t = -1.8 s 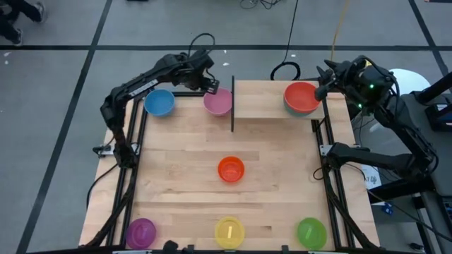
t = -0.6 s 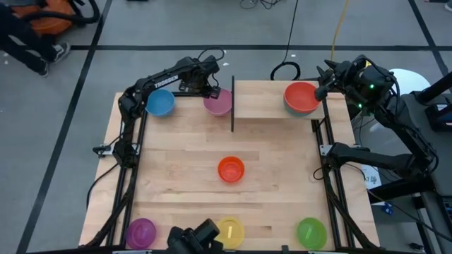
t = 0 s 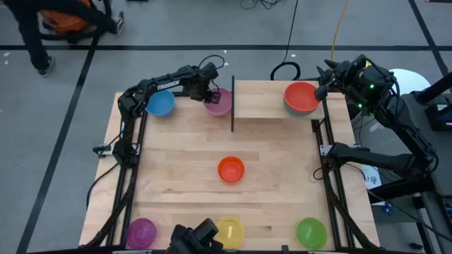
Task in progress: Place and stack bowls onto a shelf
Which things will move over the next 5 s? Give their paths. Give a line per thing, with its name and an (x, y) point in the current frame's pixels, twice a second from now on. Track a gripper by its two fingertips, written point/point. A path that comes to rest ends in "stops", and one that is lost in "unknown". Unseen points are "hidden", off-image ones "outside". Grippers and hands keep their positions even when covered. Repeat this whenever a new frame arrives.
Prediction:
pink bowl: (218, 102) (218, 105) (206, 91) (196, 74) (206, 61) (238, 63) (255, 60) (262, 53) (269, 46) (272, 43) (273, 42)
robot's left gripper: (203, 100)/(208, 102) (206, 102)/(206, 103) (193, 91)/(193, 91) (177, 66)/(177, 66) (192, 53)/(192, 53) (225, 47)/(225, 47) (257, 50)/(257, 50) (265, 39)/(265, 40) (259, 33)/(259, 33) (257, 31)/(257, 31) (259, 35)/(259, 35)
robot's right gripper: (318, 66)/(325, 61) (318, 66)/(325, 60) (318, 66)/(326, 60) (321, 66)/(328, 60) (326, 66)/(333, 61) (333, 67)/(341, 62) (332, 67)/(339, 63) (308, 72)/(313, 66) (289, 63)/(295, 57) (285, 63)/(291, 58) (284, 54)/(291, 50)

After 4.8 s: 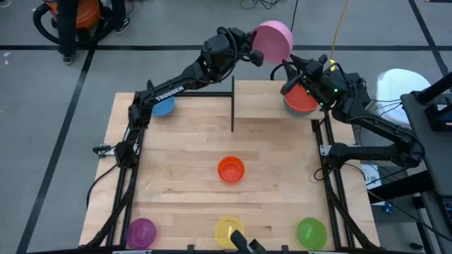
pink bowl: (272, 42) (275, 42) (278, 41) (284, 47) (292, 54) (299, 62) (301, 74) (300, 87) (301, 90) stops
robot's left gripper: (257, 33)/(257, 33) (260, 40)/(260, 40) (262, 44)/(262, 44) (265, 47)/(270, 53) (270, 56)/(276, 63) (269, 64)/(274, 72) (251, 47)/(257, 56) (238, 46)/(244, 55) (236, 53)/(241, 61) stops
robot's right gripper: (284, 58)/(290, 54) (286, 52)/(293, 48) (295, 47)/(296, 47) (305, 45)/(305, 45) (315, 48)/(315, 48) (321, 53)/(321, 53) (328, 67)/(328, 67) (316, 73)/(316, 73) (313, 74)/(313, 74) (315, 80)/(315, 80) (316, 80)/(317, 80)

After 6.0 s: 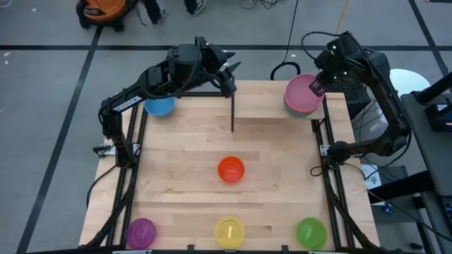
robot's left gripper: (235, 53)/(240, 62) (235, 53)/(240, 61) (235, 53)/(240, 62) (206, 65)/(212, 71) (187, 73)/(194, 78) (187, 73)/(194, 78) (188, 76)/(195, 81) (179, 82)/(186, 84) (164, 96)/(171, 98) (169, 103)/(175, 104) (170, 108)/(175, 109)
robot's right gripper: (317, 78)/(321, 74) (310, 70)/(312, 68) (309, 65)/(311, 64) (326, 62)/(328, 60) (311, 103)/(312, 100) (303, 123)/(303, 121) (295, 118)/(295, 116) (299, 114)/(299, 111) (301, 112)/(301, 109) (301, 107)/(302, 104) (301, 105)/(302, 102)

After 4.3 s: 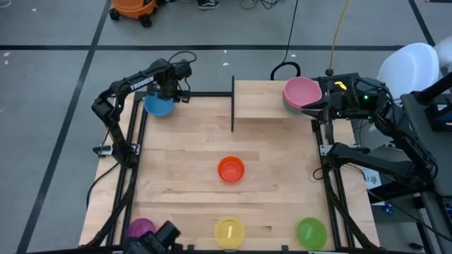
blue bowl: (160, 103) (160, 103) (160, 103) (175, 93) (202, 88) (225, 123) (232, 144) (234, 152) (235, 153) (237, 149) (237, 144)
robot's left gripper: (167, 101)/(173, 102) (169, 105)/(176, 107) (173, 108)/(173, 108) (185, 95)/(185, 95) (210, 100)/(210, 100) (224, 141)/(224, 141) (224, 159)/(224, 159) (228, 163)/(228, 163) (230, 160)/(230, 160) (231, 153)/(231, 153) (233, 148)/(232, 150)
robot's right gripper: (301, 110)/(301, 107) (301, 106)/(302, 103) (301, 103)/(302, 100) (301, 103)/(301, 100) (295, 99)/(295, 97) (270, 114)/(269, 111) (253, 125)/(251, 119) (248, 141)/(245, 134) (252, 150)/(247, 145) (251, 152)/(248, 148) (251, 151)/(251, 151)

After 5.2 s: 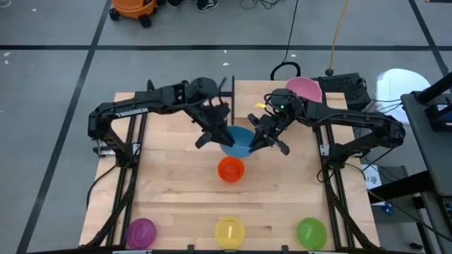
blue bowl: (237, 142) (254, 109) (288, 83) (306, 79) (303, 88) (299, 89) (301, 90) stops
robot's left gripper: (234, 142)/(232, 145) (225, 114)/(224, 118) (223, 109)/(222, 113) (224, 109)/(222, 113) (224, 109)/(222, 113) (224, 109)/(222, 113) (224, 109)/(222, 113) (206, 120)/(206, 124) (206, 148)/(205, 151) (218, 161)/(217, 165) (220, 173)/(218, 177)
robot's right gripper: (250, 150)/(250, 150) (250, 124)/(250, 124) (280, 93)/(280, 93) (299, 95)/(299, 95) (292, 102)/(292, 102) (290, 104)/(290, 103) (290, 95)/(292, 90) (308, 83)/(312, 76) (317, 83)/(322, 76) stops

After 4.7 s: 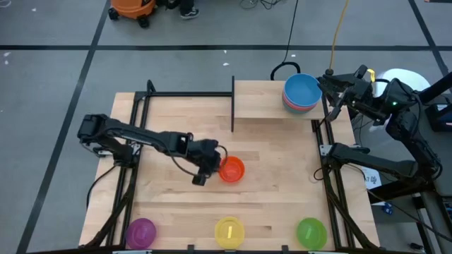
small orange bowl: (231, 169) (231, 169) (231, 169) (228, 172) (227, 174) (227, 175) (227, 175) (227, 175) (228, 174) (229, 174) (229, 152)
robot's left gripper: (220, 168)/(219, 172) (221, 173)/(220, 177) (225, 175)/(223, 178) (225, 178)/(223, 181) (224, 171)/(223, 174) (221, 179)/(219, 182) (220, 180)/(219, 184) (221, 181)/(220, 185) (222, 183)/(220, 187) (225, 184)/(225, 184) (229, 166)/(229, 166)

